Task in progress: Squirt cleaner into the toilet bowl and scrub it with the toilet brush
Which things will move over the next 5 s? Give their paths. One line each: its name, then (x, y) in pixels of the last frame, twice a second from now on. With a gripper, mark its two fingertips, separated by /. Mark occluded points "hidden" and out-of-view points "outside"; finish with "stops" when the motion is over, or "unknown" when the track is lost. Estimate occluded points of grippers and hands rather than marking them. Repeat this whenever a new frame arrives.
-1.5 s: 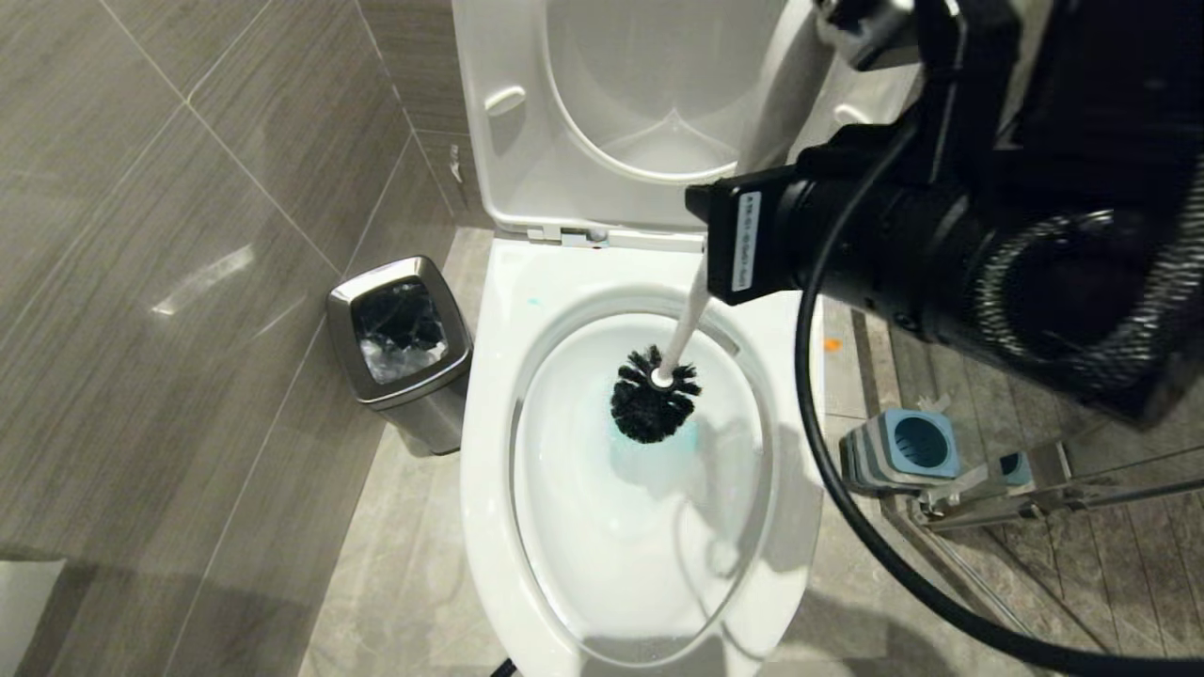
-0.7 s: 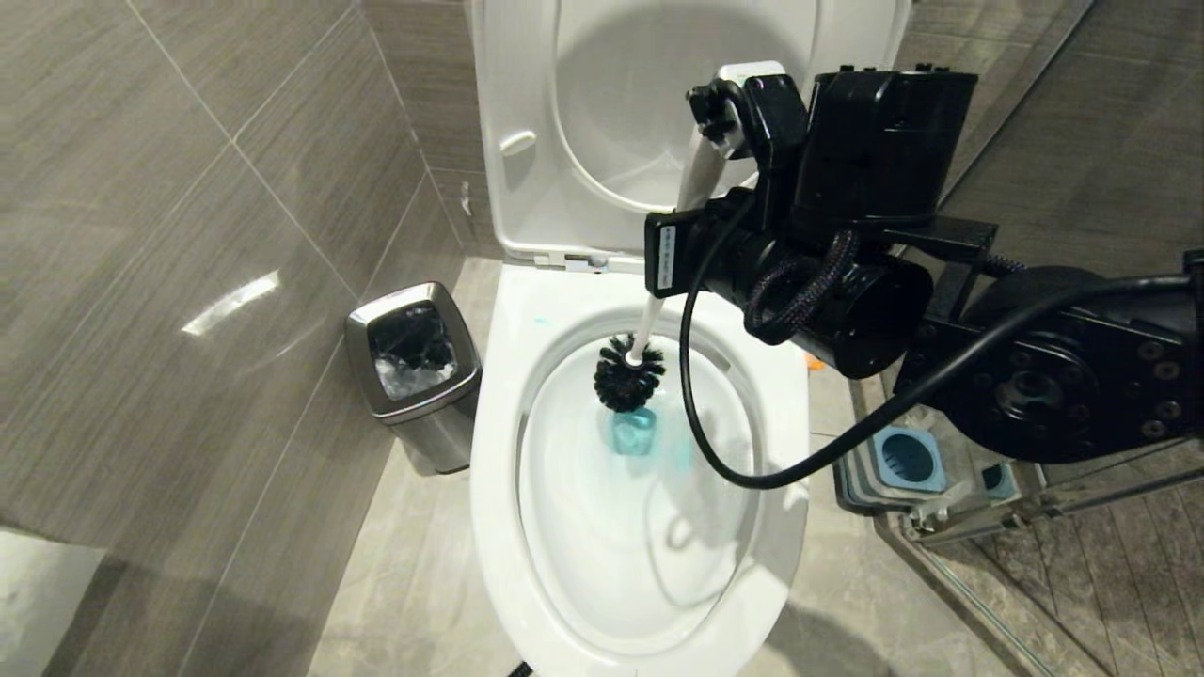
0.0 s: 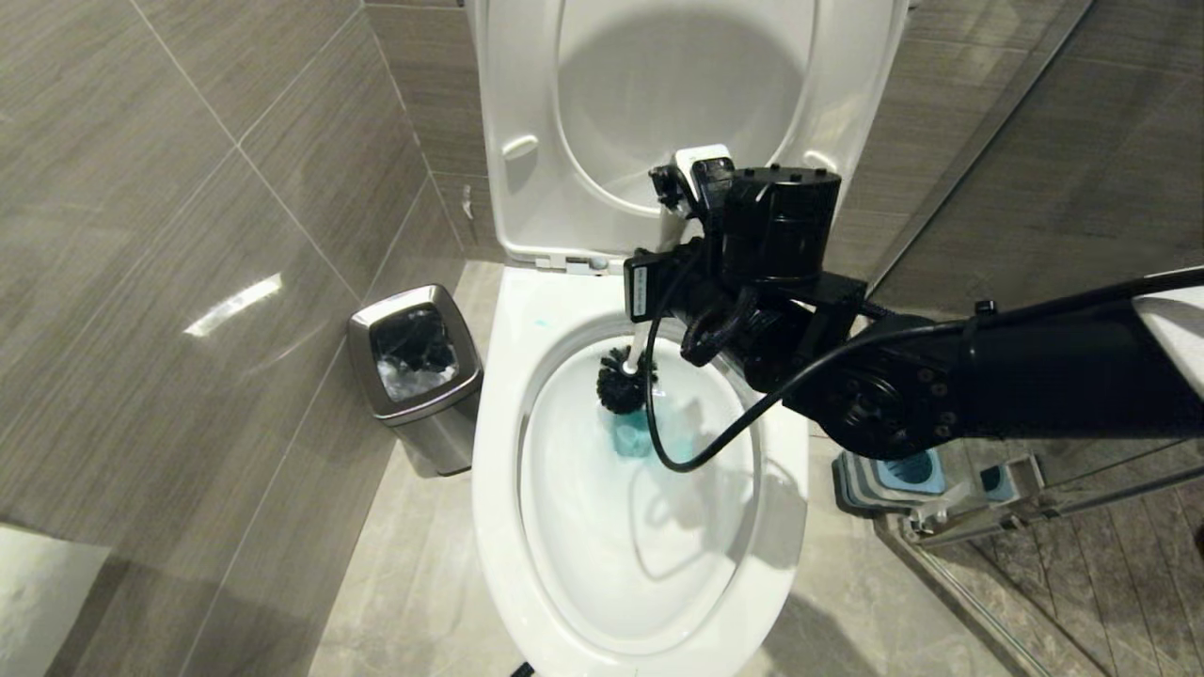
white toilet brush with black bristles: (647, 288) (620, 325) (593, 363) (569, 393) (577, 393) (623, 398) (635, 289) (614, 262) (614, 308) (620, 333) (607, 327)
robot's right gripper: (647, 251)/(662, 249) (643, 285)/(657, 282) (609, 323)/(622, 319) (542, 349)/(557, 343) (550, 371)/(566, 366) (603, 352)/(616, 347) (623, 249)/(637, 245) (605, 196)/(620, 192) (580, 277)/(594, 272) (613, 296)/(627, 291) (578, 279)/(592, 275)

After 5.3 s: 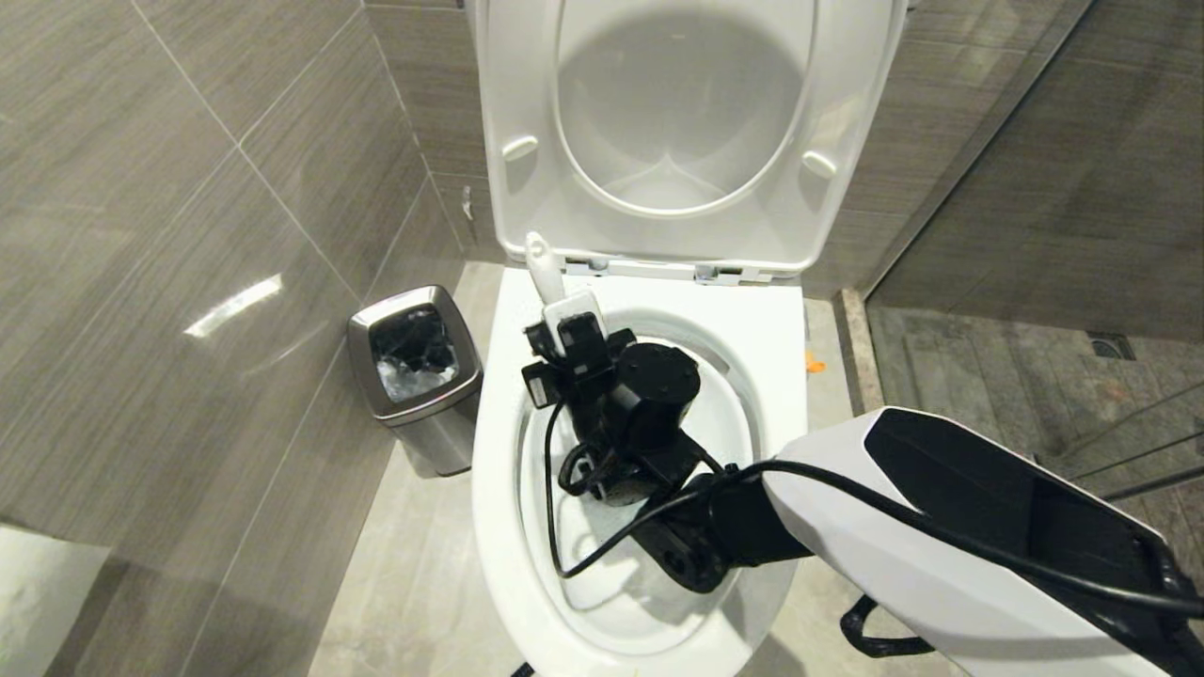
white toilet brush with black bristles: (576, 365) (639, 382) (651, 327) (648, 357) (644, 386) (641, 407) (640, 308) (620, 311) (632, 327) (625, 355) (562, 363)
robot's right gripper: (551, 316)/(565, 312) (612, 342)/(626, 336) (638, 289)/(652, 285) (534, 269)/(548, 265) (507, 352)/(521, 346) (621, 353)/(635, 347) (626, 272)/(640, 267) (590, 274)/(603, 270) (616, 287)/(629, 282) (606, 317)/(621, 311) (529, 327)/(545, 322)

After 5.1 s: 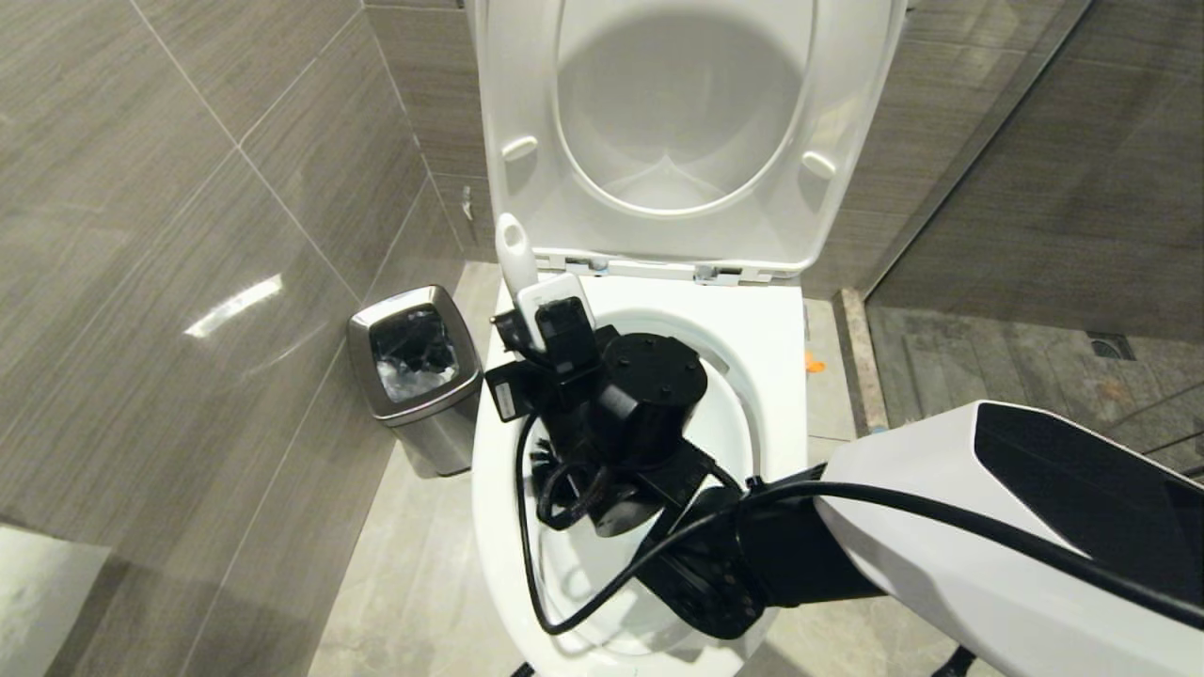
white toilet brush with black bristles: (544, 365) (597, 321) (604, 335) (600, 363) (551, 369) (601, 352) (624, 366) (629, 374) (631, 368) (634, 354) (645, 312)
robot's right gripper: (518, 315)/(534, 310) (574, 278)/(587, 274) (635, 265)/(647, 260) (615, 339)/(629, 332) (530, 338)/(546, 331) (592, 318)/(606, 313) (612, 335)/(625, 331) (624, 329)/(637, 325) (634, 288)/(649, 285) (619, 349)/(633, 346) (628, 313)/(642, 310)

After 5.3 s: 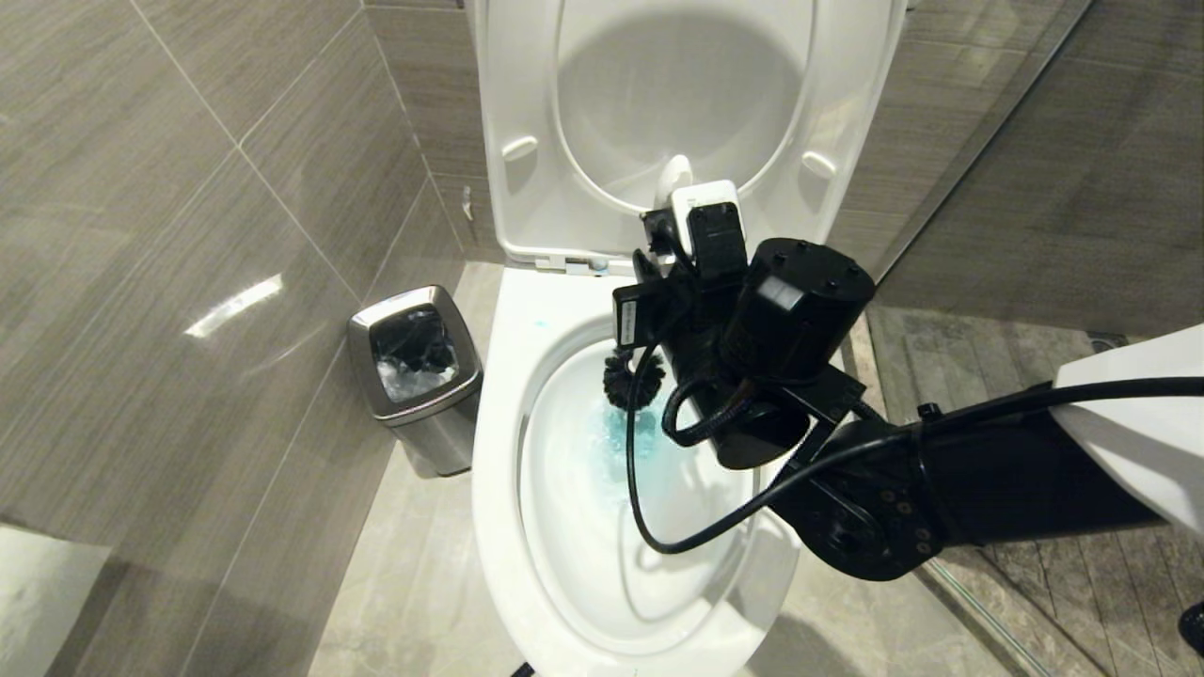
white toilet brush with black bristles: (653, 284) (637, 330) (621, 376) (608, 392) (650, 329) (661, 309) (667, 297) (672, 284) (703, 239) (755, 204) (857, 225)
robot's right gripper: (645, 255)/(661, 252) (624, 306)/(638, 303) (605, 352)/(618, 349) (595, 364)/(610, 359) (642, 304)/(658, 301) (679, 213)/(697, 212) (655, 237)/(673, 236) (665, 253)/(682, 251) (693, 205)/(711, 204) (747, 160)/(767, 160) (852, 133)/(875, 134)

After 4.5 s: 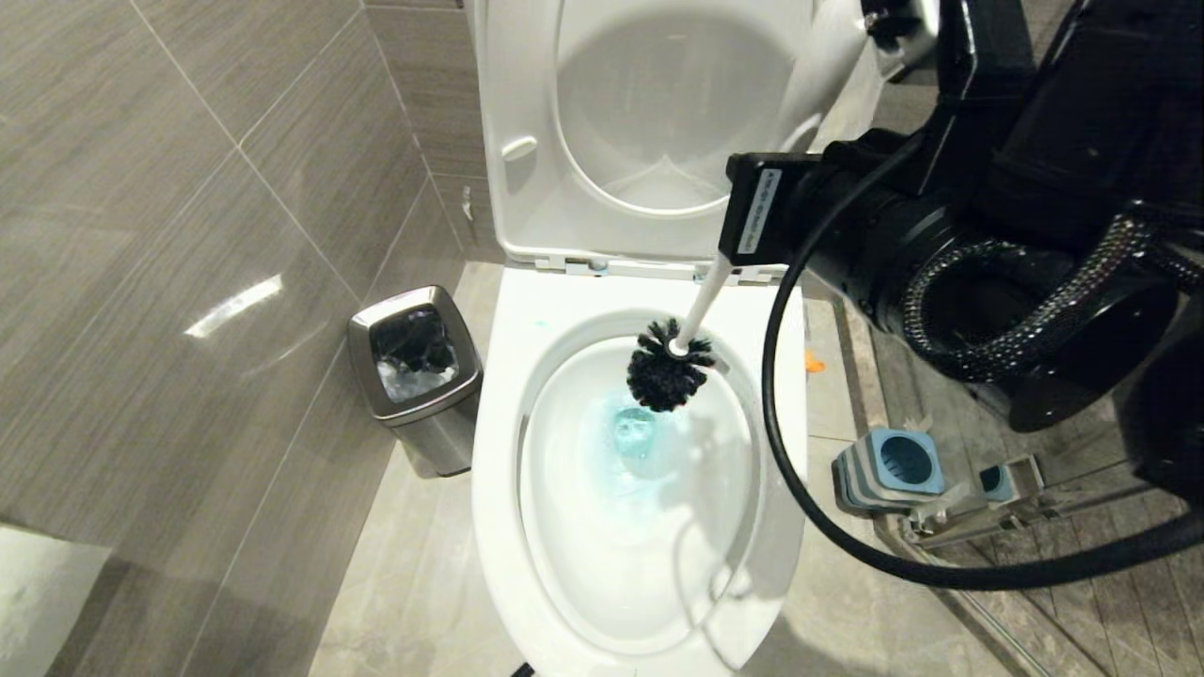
white toilet brush with black bristles: (749, 203) (850, 224) (952, 245) (1023, 284) (1037, 320) (1038, 344) (1027, 408) (994, 415) (988, 404) (982, 396) (971, 401)
robot's right gripper: (743, 162)/(763, 163) (844, 132)/(866, 134) (971, 151)/(995, 151) (1032, 239)/(1056, 239) (1066, 285)/(1087, 289) (1045, 312)/(1063, 316) (1048, 379)/(1065, 383) (1014, 385)/(1029, 389) (1011, 364)/(1025, 366) (1002, 363)/(1016, 365) (986, 373)/(1000, 375)

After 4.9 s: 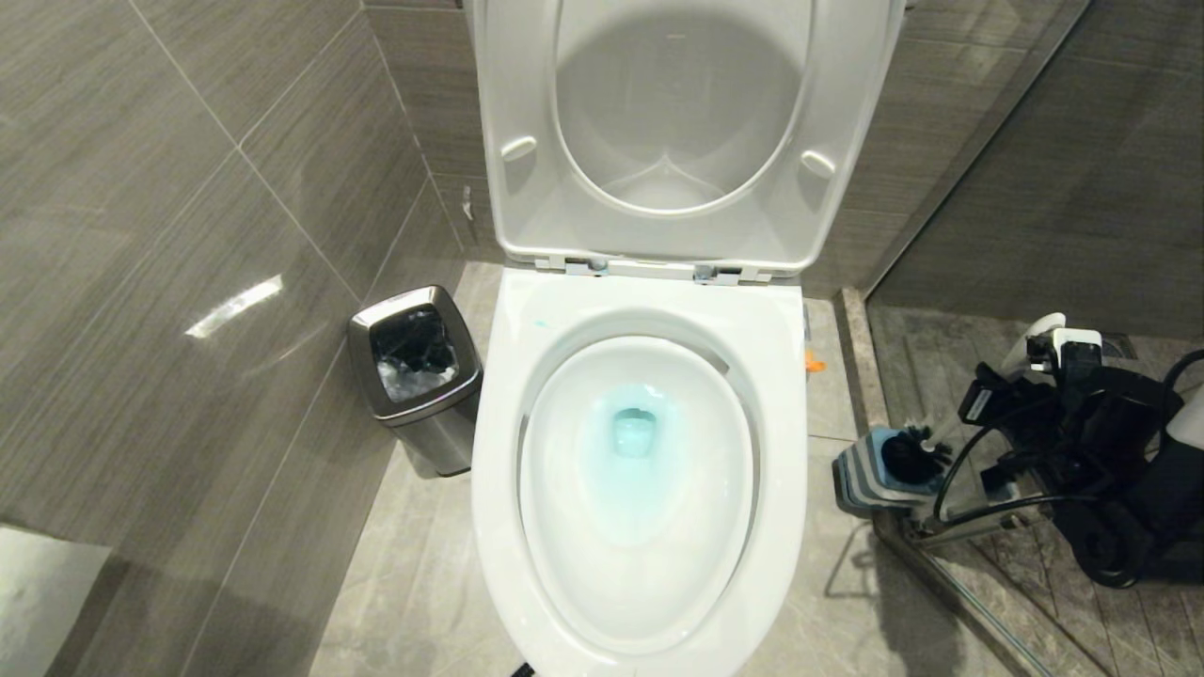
white toilet brush with black bristles: (973, 399) (966, 408) (958, 418) stops
robot's right gripper: (989, 369)/(1003, 371) (976, 389)/(989, 391) (963, 412)/(976, 413) (960, 417)/(973, 419) (963, 417)/(979, 419) (952, 403)/(1011, 412) (950, 416)/(1029, 425) (959, 423)/(1050, 432) (918, 371)/(1010, 359) (889, 331)/(979, 315) (916, 293)/(1016, 278)

